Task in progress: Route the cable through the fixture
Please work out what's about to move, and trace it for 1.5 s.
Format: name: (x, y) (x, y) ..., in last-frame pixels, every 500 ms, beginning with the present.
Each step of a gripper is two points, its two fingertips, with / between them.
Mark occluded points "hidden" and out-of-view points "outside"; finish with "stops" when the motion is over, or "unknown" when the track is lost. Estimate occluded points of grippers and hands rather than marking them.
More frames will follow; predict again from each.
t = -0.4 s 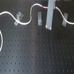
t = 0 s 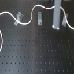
white cable with colored markers: (32, 14) (34, 14) (34, 14) (34, 13)
robot gripper: (58, 8)/(58, 6) (65, 10)/(65, 8) (66, 13)/(66, 11) (65, 15)/(65, 12)

